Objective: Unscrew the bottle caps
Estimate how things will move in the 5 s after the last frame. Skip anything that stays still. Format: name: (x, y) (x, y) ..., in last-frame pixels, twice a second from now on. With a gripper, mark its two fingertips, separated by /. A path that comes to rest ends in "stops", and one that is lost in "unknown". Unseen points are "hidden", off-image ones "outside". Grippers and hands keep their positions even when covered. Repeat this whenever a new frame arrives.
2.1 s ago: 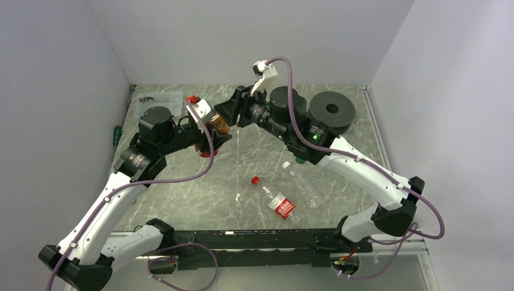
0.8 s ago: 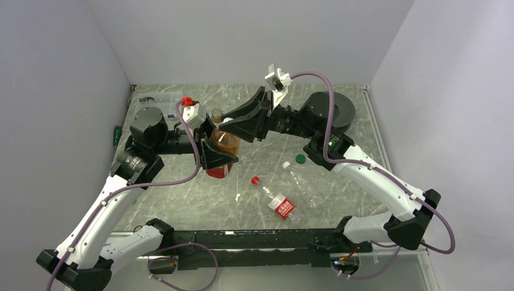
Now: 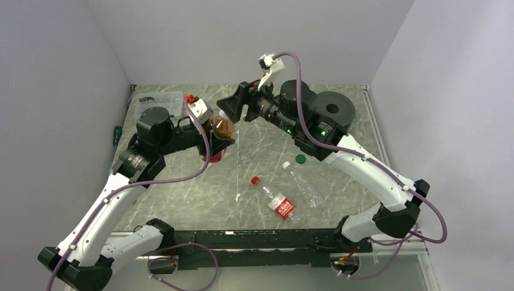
amber tea bottle: (218, 137) (218, 137) (221, 139) (221, 139) (219, 138) (216, 138) (217, 138) (218, 139) (222, 148) (218, 142) (216, 137)
robot's left gripper: (228, 129)/(235, 140) (228, 128)/(235, 138) (230, 128)/(236, 139) (239, 142)/(240, 155) (230, 130)/(236, 141) (224, 130)/(232, 140) (225, 130)/(233, 140) (226, 130)/(233, 140) (237, 147)/(238, 160) (230, 135)/(235, 146) (223, 131)/(231, 141)
robot's right gripper: (218, 102)/(234, 95) (217, 108)/(230, 103) (221, 108)/(227, 105) (224, 124)/(227, 117) (219, 106)/(239, 93) (214, 103)/(234, 97) (213, 106)/(226, 102) (214, 106)/(221, 104) (216, 126)/(218, 118) (210, 102)/(233, 93) (214, 106)/(226, 103)

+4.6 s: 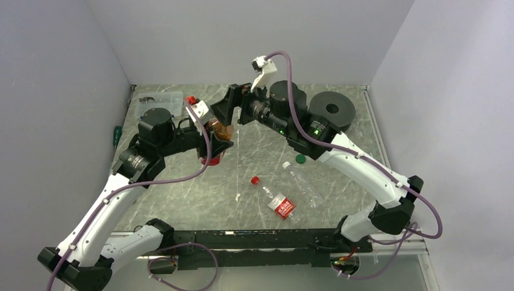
amber tea bottle: (217, 138) (216, 137) (215, 137) (218, 147) (221, 153) (216, 142) (214, 138) (214, 137) (217, 145) (219, 150) (217, 140)
robot's left gripper: (226, 132)/(233, 143) (223, 130)/(231, 140) (222, 130)/(230, 139) (232, 141)/(236, 152) (237, 150)/(238, 163) (227, 133)/(233, 145) (223, 130)/(230, 141) (222, 129)/(230, 140) (233, 142)/(237, 154) (235, 149)/(237, 163) (224, 131)/(231, 143)
robot's right gripper: (210, 107)/(232, 100) (214, 106)/(224, 103) (211, 107)/(219, 106) (210, 119)/(215, 114) (207, 143)/(209, 122) (218, 101)/(238, 93) (215, 109)/(228, 105) (212, 113)/(219, 110) (216, 127)/(221, 121) (215, 135)/(224, 112) (215, 108)/(236, 99)

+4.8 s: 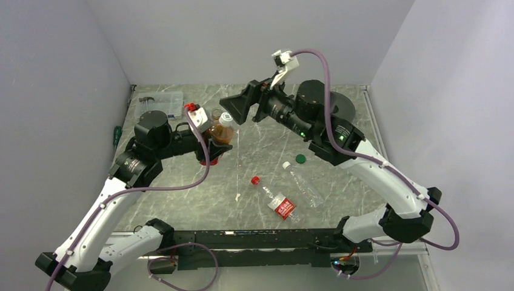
amber tea bottle: (218, 141) (215, 139) (216, 142) (221, 155) (217, 145) (214, 137) (217, 144) (222, 155) (222, 155) (221, 152) (229, 145)
white bottle cap: (226, 119) hidden hidden (229, 129) hidden hidden hidden (239, 145) (205, 190) (146, 217) (139, 215)
red bottle cap: (255, 181) (255, 181) (255, 181) (255, 181) (255, 181) (255, 181) (255, 181) (255, 181) (264, 177) (272, 172) (268, 172)
robot's left gripper: (226, 134)/(232, 146) (222, 129)/(229, 141) (224, 132)/(231, 144) (237, 154)/(236, 168) (230, 137)/(235, 149) (222, 129)/(230, 140) (227, 134)/(233, 146) (237, 157)/(236, 171) (234, 149)/(236, 162) (233, 146)/(236, 158) (227, 139)/(237, 161)
robot's right gripper: (220, 101)/(241, 91) (214, 112)/(227, 107) (215, 114)/(221, 111) (219, 135)/(221, 127) (215, 106)/(236, 94) (215, 110)/(225, 107) (216, 115)/(223, 112) (223, 125)/(226, 116) (220, 116)/(233, 101) (221, 135)/(227, 127) (225, 130)/(231, 125)

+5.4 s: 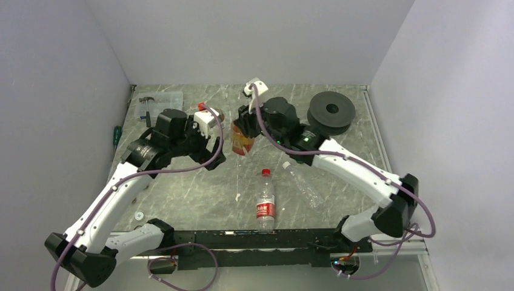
clear bottle with red label: (265, 203) (272, 203) (273, 203) (271, 203) (270, 203) (270, 203) (268, 200) (260, 189) (244, 154) (231, 145) (226, 141)
red bottle cap: (266, 172) (272, 172) (273, 172) (271, 172) (271, 172) (271, 172) hidden hidden (248, 113) (238, 110) (236, 107)
robot's left gripper: (208, 143)/(225, 159) (194, 148)/(214, 161) (194, 147)/(214, 160) (195, 146)/(215, 159) (195, 145)/(215, 158) (197, 143)/(216, 158) (198, 144)/(217, 159) (204, 145)/(221, 160) (219, 143)/(232, 158) (222, 145)/(234, 161) (222, 147)/(233, 163)
robot's right gripper: (236, 121)/(242, 116) (244, 118)/(250, 115) (244, 116)/(250, 114) (238, 119)/(258, 114) (244, 131)/(268, 127) (254, 178)/(277, 173) (259, 189)/(274, 185) (250, 167)/(264, 164) (233, 129)/(249, 126) (218, 124)/(235, 120) (211, 116)/(229, 113)

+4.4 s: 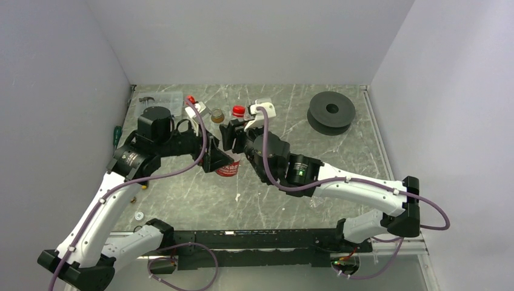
clear bottle with red label: (231, 146) (227, 141) (223, 137) (218, 134) (215, 138) (216, 139) (215, 141) (212, 140) (210, 139) (212, 143) (218, 152)
red bottle cap: (239, 111) (236, 108) (233, 104) (231, 101) hidden hidden (224, 110) hidden hidden hidden (227, 120)
robot's left gripper: (222, 144)/(233, 160) (222, 146)/(233, 163) (225, 149)/(231, 160) (221, 143)/(227, 155) (220, 144)/(227, 156) (217, 138)/(229, 159) (219, 137)/(229, 153) (219, 139)/(226, 150) (216, 138)/(224, 148) (217, 139)/(224, 149) (229, 153)/(231, 165)
robot's right gripper: (221, 125)/(238, 121) (212, 116)/(229, 113) (211, 116)/(229, 113) (210, 101)/(239, 98) (215, 100)/(236, 97) (220, 102)/(229, 101) (214, 111)/(223, 109) (209, 110)/(231, 106) (209, 108)/(225, 106) (214, 109)/(223, 108) (215, 124)/(219, 117)

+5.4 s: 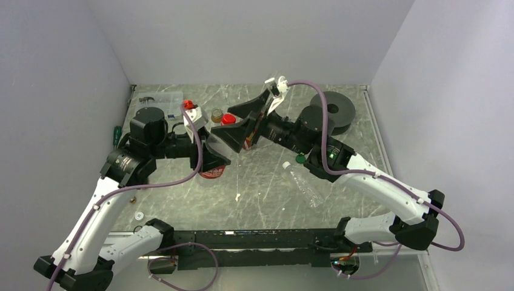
clear bottle with red label: (218, 151) (210, 141) (208, 138) (210, 139) (219, 155) (218, 159) (216, 164) stops
red bottle cap: (228, 120) (221, 115) hidden hidden (228, 122) (238, 115) hidden hidden hidden hidden (292, 147)
robot's left gripper: (227, 150)/(230, 161) (214, 138)/(222, 147) (214, 138)/(222, 147) (215, 138)/(223, 147) (232, 157)/(232, 168) (230, 159)/(230, 170) (228, 163)/(228, 175) stops
robot's right gripper: (212, 127)/(228, 108) (214, 104)/(238, 100) (212, 106)/(225, 105) (211, 107)/(219, 106) (217, 123)/(220, 116) (225, 117)/(229, 110) (268, 83)/(276, 82) (293, 130)/(300, 131) (290, 141)/(296, 142) (285, 143)/(300, 147) (270, 103)/(290, 102)

